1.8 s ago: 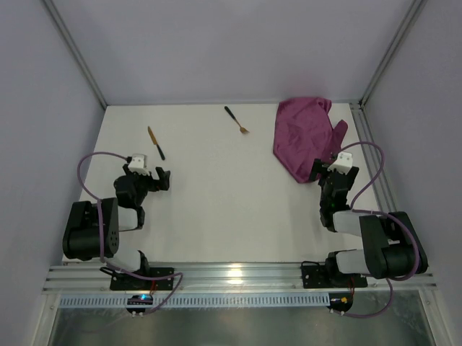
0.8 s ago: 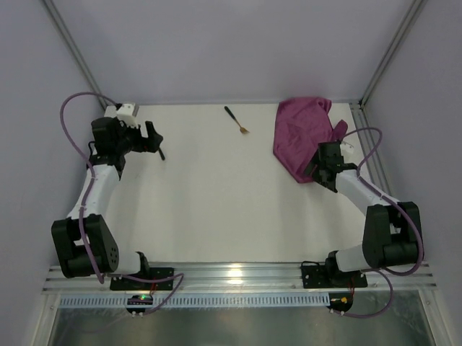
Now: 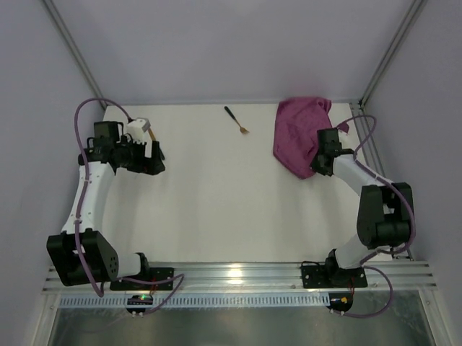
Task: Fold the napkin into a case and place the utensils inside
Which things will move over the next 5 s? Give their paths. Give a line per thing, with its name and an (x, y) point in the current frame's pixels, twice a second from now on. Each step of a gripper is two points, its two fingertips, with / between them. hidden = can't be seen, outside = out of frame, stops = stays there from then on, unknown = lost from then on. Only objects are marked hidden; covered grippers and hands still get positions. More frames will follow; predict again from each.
purple cloth napkin: (305, 136) (280, 153) (239, 182) (221, 194) (221, 194) (221, 194) (222, 194) (224, 193) (222, 174) (219, 151) (219, 140)
robot's left gripper: (145, 164)/(165, 168) (143, 149)/(162, 158) (144, 154)/(162, 162) (162, 199)/(176, 211) (154, 228)/(165, 242) (162, 228)/(166, 233) (166, 227)/(166, 227) (166, 226)/(166, 226) (166, 219)/(166, 219) (135, 147)/(135, 147) (124, 139)/(124, 139)
robot's right gripper: (316, 169)/(316, 169) (290, 108)/(290, 108) (239, 113)/(239, 113) (255, 149)/(272, 151) (270, 186)/(276, 186) (262, 190)/(268, 189) (269, 189)/(275, 189) (270, 193)/(284, 192) (275, 194)/(275, 194) (294, 117)/(294, 117) (298, 118)/(298, 118)

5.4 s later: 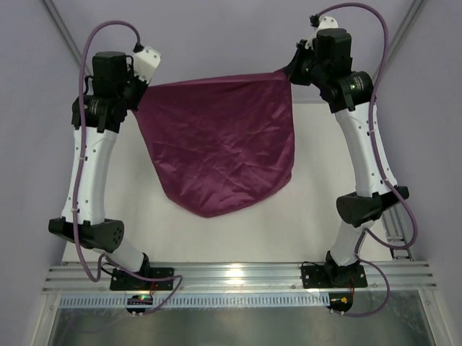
purple cloth napkin: (219, 137) (182, 119) (151, 149) (175, 178) (185, 200) (183, 202) (188, 197) (213, 175) (231, 152) (218, 113) (233, 144)
robot's left gripper: (131, 91)/(131, 91) (116, 77)/(116, 77) (161, 169)/(161, 169) (171, 174)/(171, 174) (143, 223)/(143, 223) (137, 233)/(137, 233) (132, 226)/(132, 226) (140, 165)/(140, 165) (150, 133)/(150, 133) (137, 53)/(137, 53) (169, 180)/(169, 180)
robot's right gripper: (287, 69)/(287, 69) (328, 58)/(328, 58) (277, 158)/(277, 158) (251, 163)/(255, 163) (225, 198)/(235, 195) (208, 197)/(218, 195) (222, 186)/(222, 186) (284, 142)/(284, 142) (275, 107)/(275, 107) (294, 36)/(294, 36) (287, 175)/(287, 175)

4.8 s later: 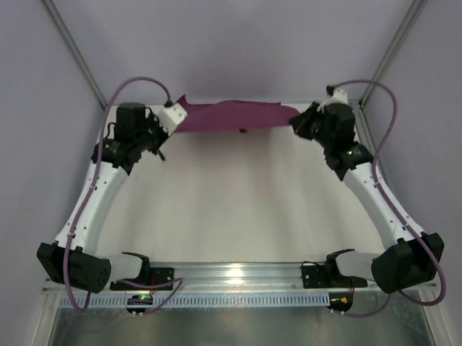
purple cloth napkin: (231, 117) (236, 175) (238, 185) (240, 184) (241, 180) (241, 179) (240, 178) (239, 176) (238, 176) (245, 181) (245, 182)
robot's left gripper: (163, 135)/(163, 135) (168, 214)/(168, 214) (167, 214)/(167, 214) (187, 167)/(187, 167) (188, 158)/(188, 158) (190, 154)/(190, 154) (184, 152)/(186, 154) (176, 146)/(187, 153) (160, 184)/(172, 189) (170, 191)/(177, 194) (177, 198)/(177, 198)
robot's right gripper: (292, 120)/(292, 120) (287, 203)/(287, 203) (291, 211)/(291, 211) (300, 177)/(300, 177) (296, 164)/(296, 164) (295, 163)/(295, 163) (303, 156)/(309, 159) (305, 166)/(313, 170) (299, 193)/(301, 194) (305, 205)/(305, 205) (306, 196)/(313, 199)

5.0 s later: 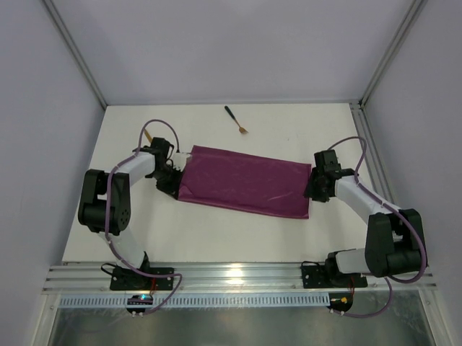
purple cloth napkin: (245, 182) (242, 185) (238, 188) stops
robot's left gripper: (177, 198)/(177, 198) (164, 209)/(172, 215) (169, 162)/(175, 163) (171, 168)/(177, 169) (175, 171)/(176, 172) (176, 172)/(176, 172) (176, 171)/(176, 171) (174, 171)/(175, 171) (172, 170)/(177, 172) (176, 170)/(176, 170) (176, 170)/(176, 170)
robot's right gripper: (306, 196)/(313, 198) (304, 168)/(306, 168) (297, 159)/(299, 160) (296, 162)/(297, 162) (296, 162)/(299, 162) (297, 165)/(300, 165) (294, 165)/(297, 166) (295, 164)/(295, 164) (294, 162)/(294, 162) (294, 159)/(294, 159) (296, 155)/(296, 155)

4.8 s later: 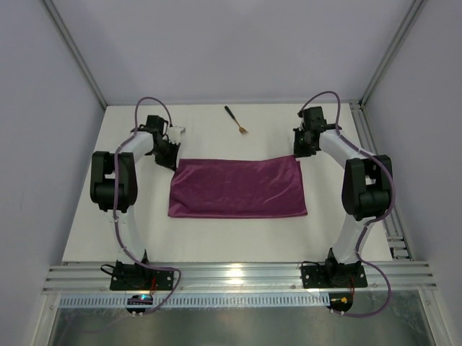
robot's left gripper: (176, 170)/(176, 170) (177, 170)/(177, 170) (178, 165)/(178, 165) (177, 159)/(181, 160) (178, 164)/(182, 165) (181, 166)/(181, 166) (181, 162)/(181, 162) (180, 160)/(180, 160) (180, 158)/(180, 158) (178, 159)/(184, 161) (181, 172)/(183, 173)
robot's right gripper: (295, 156)/(295, 156) (296, 156)/(296, 156) (300, 156)/(300, 156) (301, 155)/(301, 155) (301, 156)/(301, 156) (300, 155)/(300, 155) (301, 155)/(301, 155) (304, 155)/(304, 155) (303, 156)/(303, 156) (300, 156)/(307, 158) (296, 162)/(297, 162)

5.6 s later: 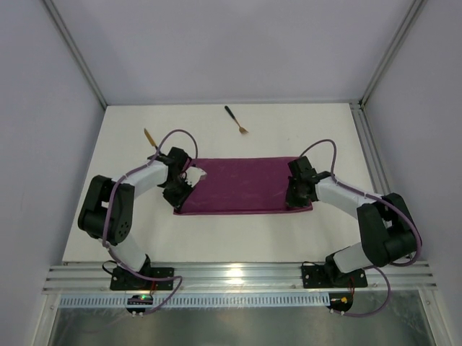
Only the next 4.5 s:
purple cloth napkin: (242, 186) (242, 186) (242, 186) (242, 186) (242, 186) (243, 187) (237, 187) (222, 187) (212, 187) (209, 187)
robot's left gripper: (178, 209)/(179, 210) (178, 209)/(180, 210) (178, 204)/(182, 207) (178, 205)/(181, 208) (176, 204)/(179, 207) (171, 201)/(175, 204) (171, 203)/(175, 205) (169, 204)/(173, 205) (173, 204)/(175, 205) (173, 205)/(174, 205)
robot's right gripper: (289, 206)/(289, 206) (310, 208)/(310, 208) (308, 204)/(316, 209) (307, 206)/(314, 212) (306, 205)/(314, 212) (310, 209)/(310, 209) (289, 189)/(289, 189) (203, 190)/(203, 190) (184, 198)/(184, 198) (179, 206)/(179, 206)

